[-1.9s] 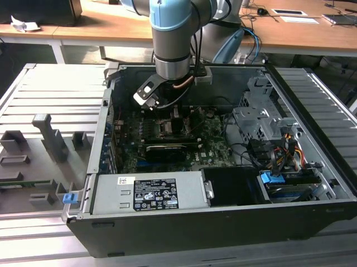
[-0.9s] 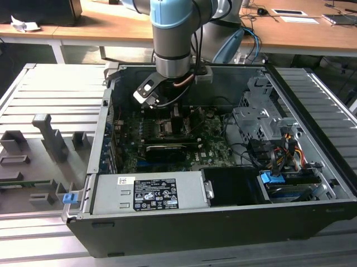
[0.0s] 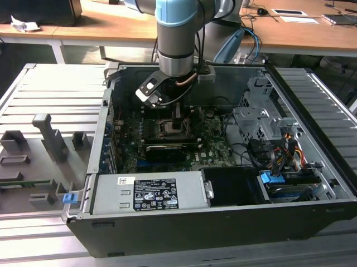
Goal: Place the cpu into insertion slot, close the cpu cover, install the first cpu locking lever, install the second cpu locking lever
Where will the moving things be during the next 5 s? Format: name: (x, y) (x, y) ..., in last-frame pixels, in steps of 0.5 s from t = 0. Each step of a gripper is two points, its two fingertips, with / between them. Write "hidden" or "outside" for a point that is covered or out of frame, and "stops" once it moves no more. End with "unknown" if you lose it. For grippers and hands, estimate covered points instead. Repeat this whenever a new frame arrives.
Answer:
gripper: (177, 128)/(177, 128) (177, 126)/(177, 126) (177, 126)/(177, 126) (177, 125)/(177, 125) (177, 124)/(177, 124) (177, 124)/(177, 124) (177, 123)/(177, 123) (180, 122)/(180, 122) (181, 118)/(181, 118) stops

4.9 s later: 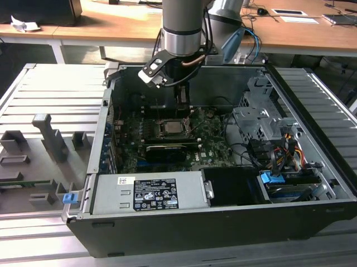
gripper: (181, 116)/(181, 116) (182, 115)/(182, 115) (184, 115)/(184, 115) (185, 114)/(185, 114) (187, 113)/(187, 113) (187, 113)/(187, 113) (189, 113)/(189, 113) (191, 113)/(191, 113) (194, 112)/(194, 112) (196, 111)/(196, 111) (199, 111)/(199, 111)

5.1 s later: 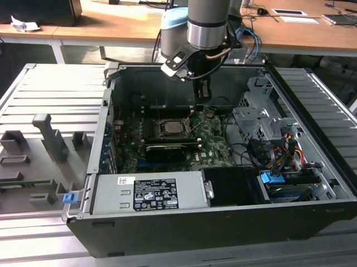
gripper: (200, 111)/(200, 111) (203, 111)/(203, 111) (206, 111)/(206, 111) (208, 111)/(208, 111) (210, 112)/(210, 112) (210, 114)/(210, 114) (210, 115)/(210, 114) (210, 115)/(210, 114) (209, 115)/(209, 114) (207, 115)/(207, 114) (205, 115)/(205, 115)

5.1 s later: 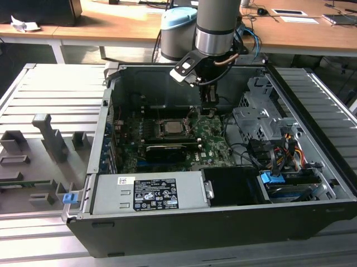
metal CPU socket cover: (192, 118) (191, 118) (190, 118) (187, 119) (177, 124) (175, 126) stops
gripper: (205, 115)/(205, 115) (203, 115)/(203, 115) (201, 115)/(201, 115) (198, 116)/(198, 115) (193, 116)/(193, 116) (190, 117)/(189, 117) (186, 120)/(186, 120) (178, 122)/(178, 121) (175, 122)/(175, 122) stops

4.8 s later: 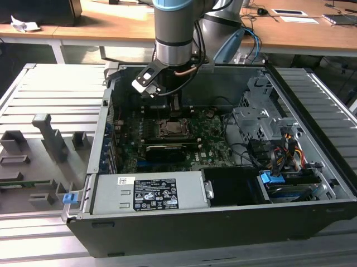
gripper: (174, 122)/(174, 122) (174, 122)/(174, 121) (174, 120)/(174, 120) (174, 117)/(174, 117) (174, 116)/(174, 116) stops

